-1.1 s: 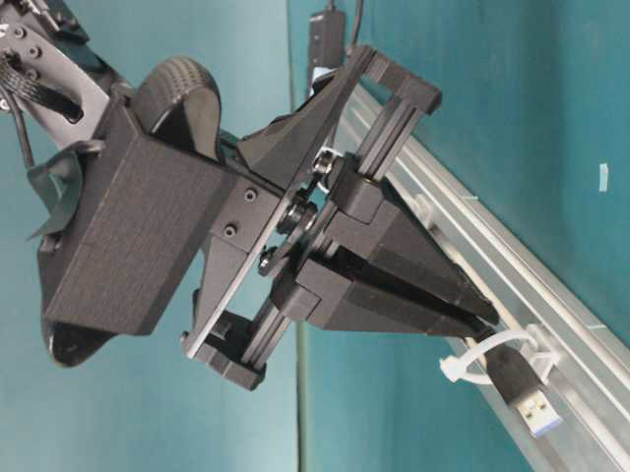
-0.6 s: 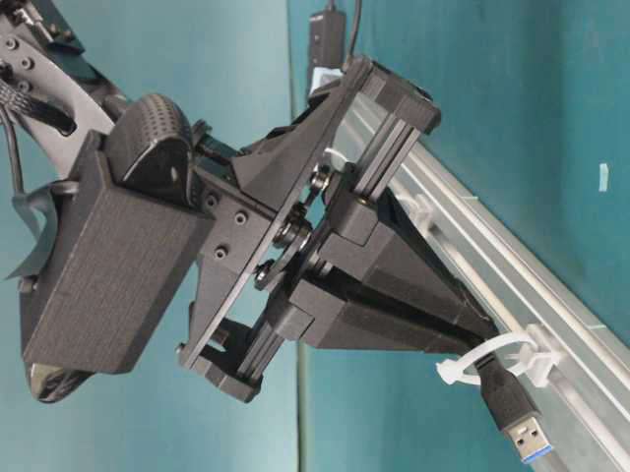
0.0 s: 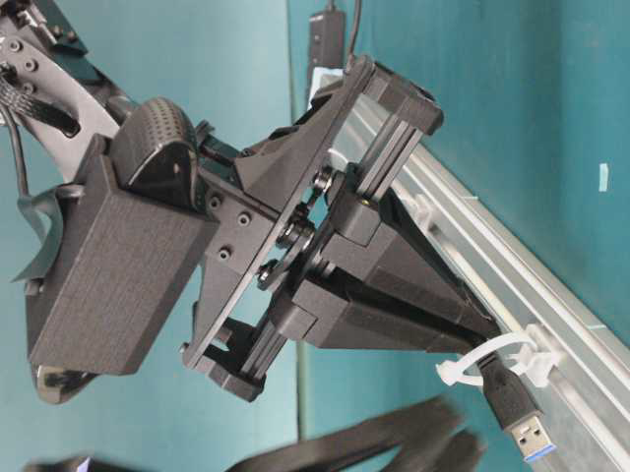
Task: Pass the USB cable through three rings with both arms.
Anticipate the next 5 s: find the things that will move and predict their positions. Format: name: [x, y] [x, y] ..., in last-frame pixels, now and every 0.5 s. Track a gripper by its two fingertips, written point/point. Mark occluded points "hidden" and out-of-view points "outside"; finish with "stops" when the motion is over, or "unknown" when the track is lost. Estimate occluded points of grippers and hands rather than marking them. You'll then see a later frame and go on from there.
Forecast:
left gripper: [498, 333]/[487, 348] [497, 333]/[486, 348] [497, 333]/[486, 348] [497, 333]/[487, 346] [499, 331]/[488, 345] [512, 303]/[462, 357] [483, 268]/[410, 339] [440, 240]/[370, 302] [411, 242]/[343, 294] [384, 263]/[320, 301] [358, 282]/[296, 308]
right gripper: [453, 405]/[478, 442] [510, 354]/[495, 396] [539, 378]/[534, 410] [543, 393]/[539, 413] [546, 392]/[542, 411] [549, 400]/[546, 417] [568, 437]/[561, 452] outside outside outside outside

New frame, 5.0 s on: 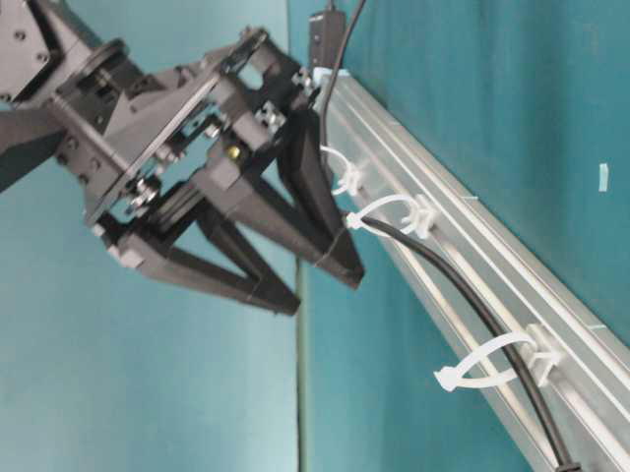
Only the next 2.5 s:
left gripper: [358, 283]/[296, 309] [279, 228]/[228, 248] [115, 133]/[89, 143] [14, 50]/[0, 59] outside outside

